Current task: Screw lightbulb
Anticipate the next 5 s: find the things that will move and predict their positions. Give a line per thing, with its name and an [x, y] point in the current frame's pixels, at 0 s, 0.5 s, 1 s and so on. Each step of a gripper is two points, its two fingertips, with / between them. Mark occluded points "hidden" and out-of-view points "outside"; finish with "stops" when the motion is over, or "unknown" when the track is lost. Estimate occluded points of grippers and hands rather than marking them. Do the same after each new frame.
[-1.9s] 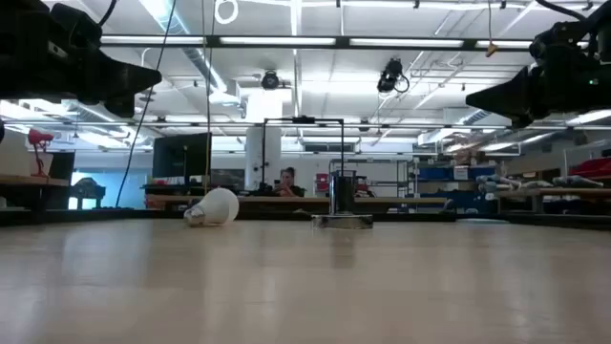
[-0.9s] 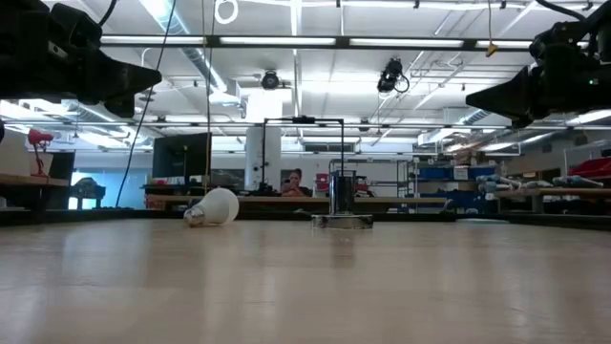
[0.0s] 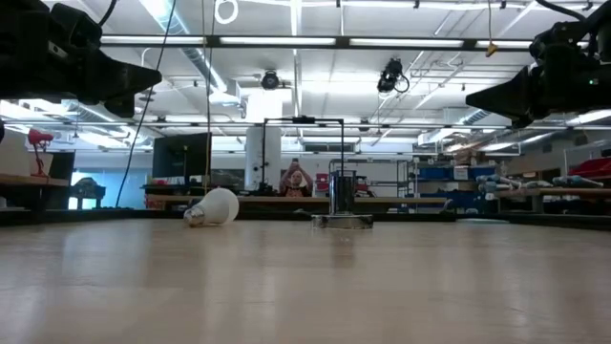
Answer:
robot's left gripper: [159, 77]/[159, 77] [158, 43]/[157, 43] [161, 28]/[158, 24] [173, 13]/[167, 5] [211, 19]/[209, 14] [239, 72]/[239, 65] [227, 114]/[232, 107] [216, 127]/[222, 120] [235, 98]/[239, 83] [248, 71]/[251, 58] [214, 142]/[222, 139]

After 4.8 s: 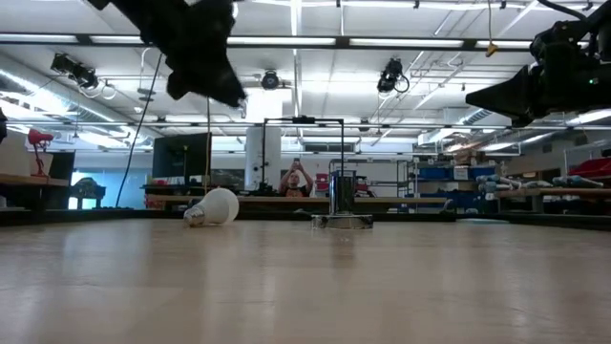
white lightbulb: [214, 207] [214, 207] [214, 207] [217, 207] [218, 207] [219, 207] [225, 207] [233, 207] [244, 202] [282, 167] [324, 136]
robot's left gripper: [235, 106]/[241, 99] [204, 177]/[215, 178] [196, 197]/[215, 203] [208, 195]/[230, 199] [205, 201]/[228, 204] [199, 191]/[222, 195] [193, 206]/[217, 212] [202, 223]/[222, 229] [217, 212]/[224, 216] [257, 175]/[264, 178] [296, 151]/[302, 153]

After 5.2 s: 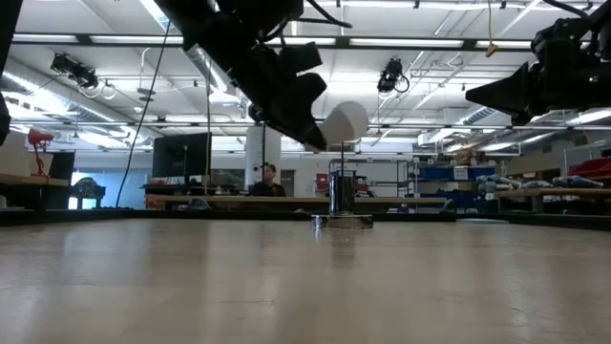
white lightbulb: [340, 125] [368, 78] [373, 41] [358, 26] [352, 22] [347, 18] [345, 15] [347, 21] [346, 27] [348, 29] [353, 45]
robot's left gripper: [316, 141]/[322, 142] [356, 104]/[360, 100] [367, 70]/[371, 64] [345, 66]/[346, 59] [348, 61]/[349, 55] [347, 46]/[348, 39] [347, 43]/[347, 36] [348, 53]/[349, 45] [349, 63]/[350, 56] [348, 95]/[348, 85] [341, 114]/[342, 105]
robot's right gripper: [465, 95]/[465, 96] [465, 95]/[465, 96] [465, 92]/[465, 93] [467, 57]/[465, 61] [449, 44]/[443, 58] [387, 18]/[388, 43] [343, 19]/[348, 42] [336, 18]/[341, 40] [331, 28]/[335, 47] [336, 17]/[339, 35] [340, 51]/[343, 63]

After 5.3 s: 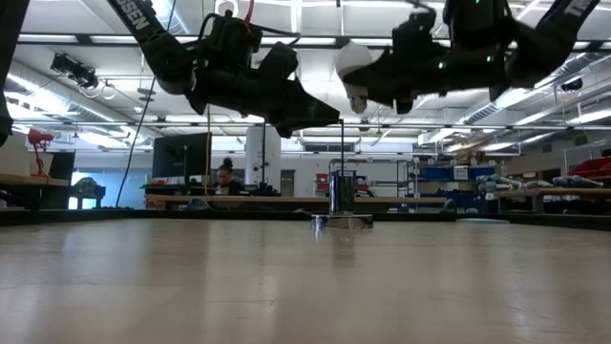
white lightbulb: [354, 73] [344, 123] [339, 147] [331, 155] [334, 155] [333, 154] [335, 153] [335, 152] [338, 152] [344, 152] [345, 152]
robot's left gripper: [336, 117]/[337, 113] [322, 126]/[322, 126] [311, 121]/[311, 121] [311, 115]/[311, 115] [323, 108]/[323, 108] [323, 125]/[323, 125] [328, 125]/[328, 125] [329, 126]/[329, 126] [330, 125]/[330, 125] [333, 120]/[333, 120] [333, 119]/[333, 119]
robot's right gripper: [343, 84]/[348, 94] [331, 129]/[340, 137] [326, 155]/[335, 161] [322, 169]/[331, 174] [326, 172]/[333, 176] [325, 172]/[333, 176] [321, 170]/[329, 173] [319, 159]/[330, 165] [322, 160]/[335, 165] [332, 145]/[343, 151] [340, 148]/[350, 153]

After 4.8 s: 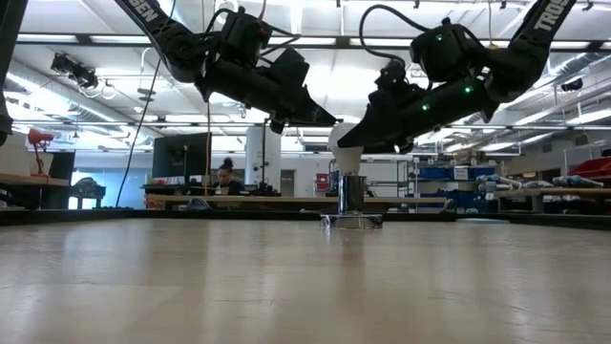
robot's left gripper: [333, 120]/[333, 120] [336, 117]/[336, 117] [332, 110]/[332, 110] [314, 138]/[314, 138] [322, 129]/[322, 129] [312, 136]/[312, 136] [318, 131]/[318, 131] [318, 129]/[318, 129] [319, 131]/[319, 131] [316, 125]/[316, 125] [303, 129]/[303, 129]
robot's right gripper: [339, 145]/[349, 150] [347, 164]/[356, 167] [347, 163]/[355, 165] [347, 163]/[355, 165] [354, 139]/[361, 142] [355, 116]/[359, 120] [364, 134]/[364, 134] [369, 195]/[370, 195] [356, 195]/[357, 195] [354, 193]/[355, 193] [357, 190]/[358, 191]

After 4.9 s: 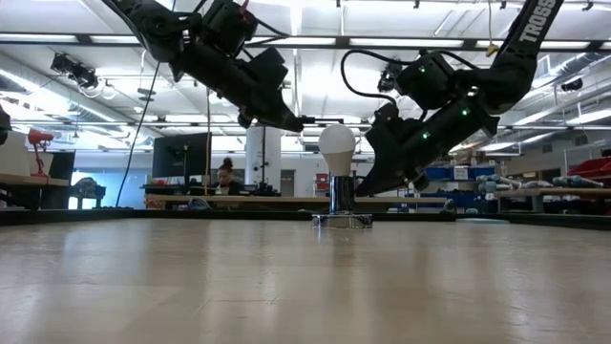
white lightbulb: [338, 152] [336, 151] [333, 152] [395, 208] [422, 209] [434, 210] [435, 210] [426, 180] [397, 124] [367, 114] [370, 120]
chrome lamp socket: [342, 203] [339, 203] [333, 202] [325, 203] stops
robot's left gripper: [301, 127]/[301, 127] [297, 141]/[297, 141] [312, 114]/[312, 114] [313, 112]/[313, 112] [307, 126]/[307, 126] [308, 125]/[308, 125] [308, 125]/[308, 125] [308, 126]/[308, 126] [291, 154]/[291, 154] [297, 175]/[297, 175] [319, 131]/[319, 126]
robot's right gripper: [357, 193]/[358, 193] [349, 180]/[349, 180] [345, 177]/[345, 177] [349, 177]/[350, 178] [390, 150]/[393, 165] [431, 182]/[432, 188] [434, 206]/[433, 207] [437, 210]/[432, 210] [389, 113]/[384, 113] [373, 136]/[365, 129] [377, 131]/[365, 124]

